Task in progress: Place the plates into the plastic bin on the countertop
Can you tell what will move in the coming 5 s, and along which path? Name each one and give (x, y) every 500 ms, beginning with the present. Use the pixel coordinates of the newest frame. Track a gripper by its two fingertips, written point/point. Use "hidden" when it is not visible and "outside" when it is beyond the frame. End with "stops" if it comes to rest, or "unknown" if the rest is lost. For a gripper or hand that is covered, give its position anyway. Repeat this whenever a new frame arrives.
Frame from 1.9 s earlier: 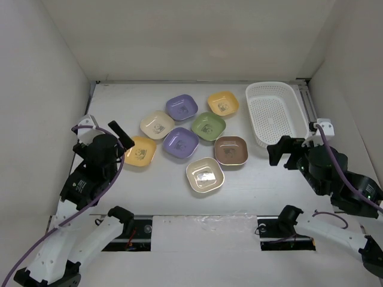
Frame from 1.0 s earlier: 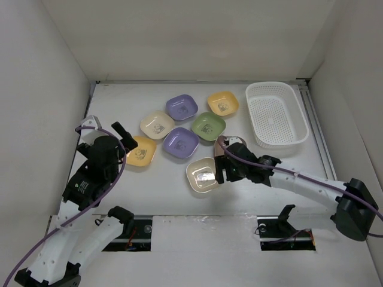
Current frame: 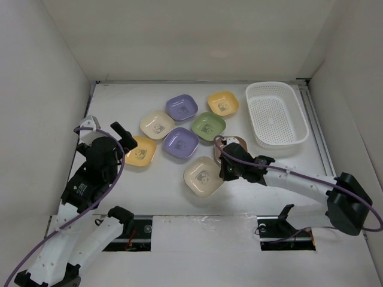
cream plate: (204, 177) (239, 107) (256, 107) (267, 107) stops
brown plate: (231, 151) (231, 151) (231, 151) (231, 151) (231, 151) (231, 151) (230, 153) hidden (283, 86) (278, 94) (267, 106)
robot's right gripper: (221, 175)/(221, 175) (254, 113)/(254, 113) (278, 107)/(278, 107) (270, 104)/(284, 114) (221, 124)/(238, 123) (210, 157)/(224, 153) (214, 160)/(214, 160) (219, 138)/(219, 138) (262, 82)/(262, 82) (261, 96)/(261, 96) (251, 100)/(263, 98)

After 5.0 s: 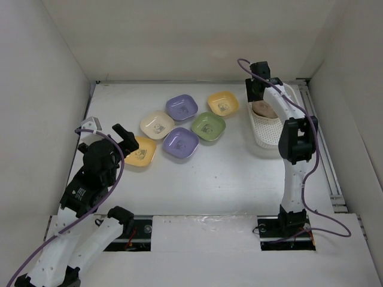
green plate: (208, 126) (208, 126) (208, 127) (211, 132) (227, 112) (267, 97) (269, 103) (267, 105) stops
purple plate: (181, 143) (181, 143) (179, 144) (178, 146) (178, 146) (178, 146) (178, 146) (178, 146) (180, 145) (192, 148) (236, 121)
robot's right gripper: (253, 100)/(262, 98) (219, 97)/(237, 92) (220, 134)/(228, 133) (226, 133)/(226, 133) (236, 121)/(236, 121) (291, 91)/(291, 91) (282, 98)/(289, 101) (219, 92)/(238, 88) (193, 145)/(206, 138) (199, 143)/(199, 143) (241, 117)/(241, 117)

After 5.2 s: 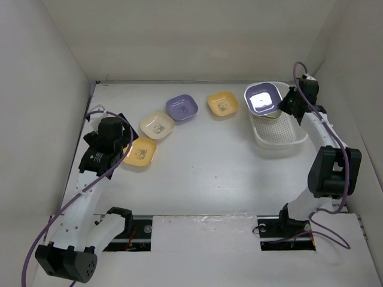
yellow plate: (223, 103) (223, 103) (223, 103) (223, 103) (223, 103) (225, 103) (238, 101) (271, 93) (271, 100) (268, 103) (268, 103)
robot's right gripper: (278, 105)/(278, 105) (284, 108)/(284, 108) (265, 91)/(280, 101) (205, 94)/(220, 89) (212, 112)/(219, 109) (214, 109)/(214, 109) (216, 93)/(216, 93) (258, 80)/(258, 80) (254, 94)/(259, 94) (225, 97)/(243, 94) (192, 112)/(205, 108)

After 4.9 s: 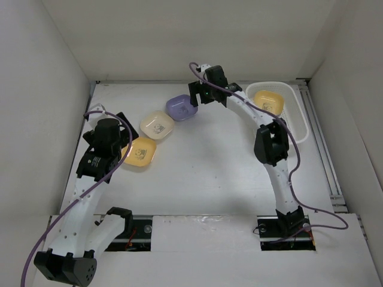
purple plate: (182, 107) (185, 109) (191, 110) (200, 117) (244, 106) (269, 100) stops
cream plate: (157, 125) (156, 126) (150, 128) (148, 129) (148, 129) (148, 129) (148, 129) (148, 129) (148, 129) (150, 128) (168, 122)
yellow plate: (139, 151) (138, 153) (135, 157) stops
robot's left gripper: (108, 141)/(129, 128) (107, 141)/(129, 128) (107, 141)/(129, 128) (108, 141)/(129, 128) (109, 141)/(130, 129) (109, 141)/(130, 129) (109, 141)/(130, 129) (111, 143)/(132, 131) (94, 148)/(112, 131) stops
robot's right gripper: (191, 103)/(205, 98) (196, 110)/(199, 109) (206, 110)/(207, 109) (214, 113)/(214, 113) (276, 90)/(276, 90) (283, 110)/(283, 110) (281, 102)/(290, 110) (216, 87)/(235, 88) (161, 128)/(176, 122) (163, 130)/(172, 127) (181, 126)/(181, 126)

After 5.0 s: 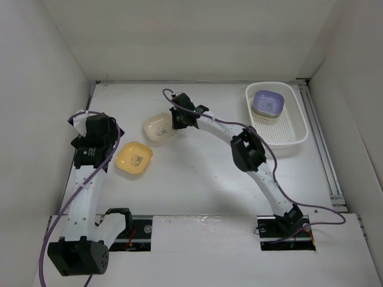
cream plate: (160, 127) (243, 75) (266, 98) (268, 101) stops
yellow plate: (134, 158) (134, 158) (134, 158) (134, 158) (134, 158) (134, 159) (158, 136) (181, 131) (193, 123) (240, 102) (268, 97)
robot's left gripper: (95, 147)/(113, 131) (96, 146)/(115, 129) (97, 145)/(116, 129) (97, 145)/(116, 129) (112, 172)/(123, 151) (125, 181)/(128, 172) (144, 150)/(144, 150) (169, 140)/(170, 140) (163, 138)/(170, 135) (138, 127)/(160, 116) (130, 143)/(154, 135)
robot's right gripper: (175, 127)/(175, 127) (256, 82)/(256, 82) (280, 106)/(280, 106) (272, 98)/(289, 107) (178, 120)/(192, 110) (183, 123)/(197, 113) (186, 129)/(200, 118) (189, 131)/(202, 121) (191, 124)/(191, 124) (250, 102)/(250, 102) (283, 98)/(283, 98)

